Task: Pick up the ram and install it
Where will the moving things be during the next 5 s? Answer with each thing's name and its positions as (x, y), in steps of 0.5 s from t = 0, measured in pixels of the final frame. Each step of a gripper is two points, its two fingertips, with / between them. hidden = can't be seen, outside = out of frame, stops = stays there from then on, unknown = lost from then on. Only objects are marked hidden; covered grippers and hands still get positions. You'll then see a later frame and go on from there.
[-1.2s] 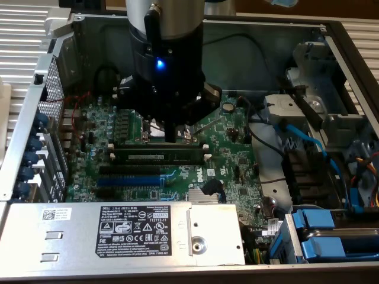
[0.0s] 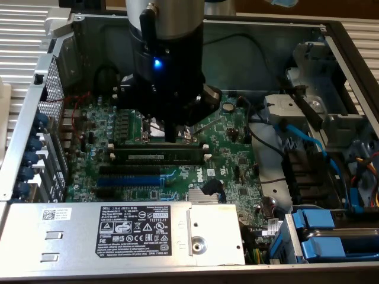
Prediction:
gripper: (173, 138)/(173, 138) (175, 135)/(174, 135) (176, 135)/(175, 135) (177, 136)/(176, 136) (177, 136)/(176, 136) (177, 136)/(176, 136) (180, 137)/(180, 136) (185, 138)/(185, 137) (187, 141)/(187, 140) (187, 143)/(187, 143) (187, 144)/(187, 144)

